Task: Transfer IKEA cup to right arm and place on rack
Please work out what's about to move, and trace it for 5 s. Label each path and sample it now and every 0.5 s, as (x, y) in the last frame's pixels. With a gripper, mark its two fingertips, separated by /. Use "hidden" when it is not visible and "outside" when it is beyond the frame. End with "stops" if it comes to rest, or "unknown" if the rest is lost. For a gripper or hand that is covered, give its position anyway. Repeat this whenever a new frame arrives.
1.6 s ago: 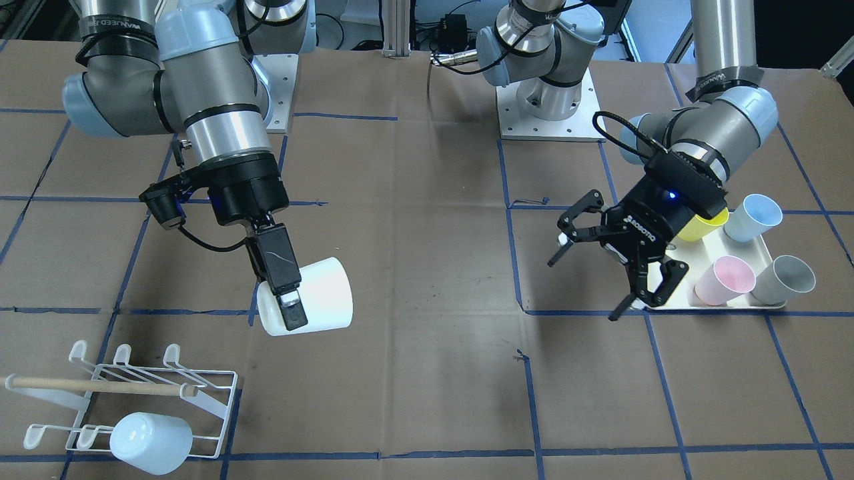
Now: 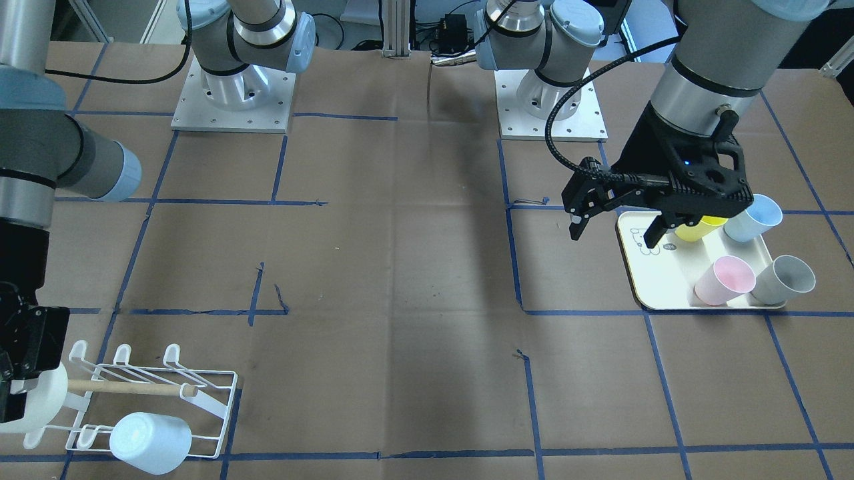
white plastic cup: (31, 401) (15, 420) (18, 428) (35, 429) (52, 429) (61, 431) (60, 435) stops
robot's left gripper: (644, 244)/(576, 237) (623, 217)/(557, 213) (620, 215)/(556, 213) (622, 211)/(557, 209) (626, 210)/(561, 209) (624, 210)/(558, 208) (618, 211)/(552, 206) (617, 209)/(552, 204) (615, 204)/(551, 201) stops
robot's right gripper: (10, 418)/outside outside outside (13, 457)/outside (23, 455)/outside (23, 451)/outside outside (49, 390)/outside (174, 302)/(103, 305) (236, 224)/(173, 228) (250, 176)/(183, 175)

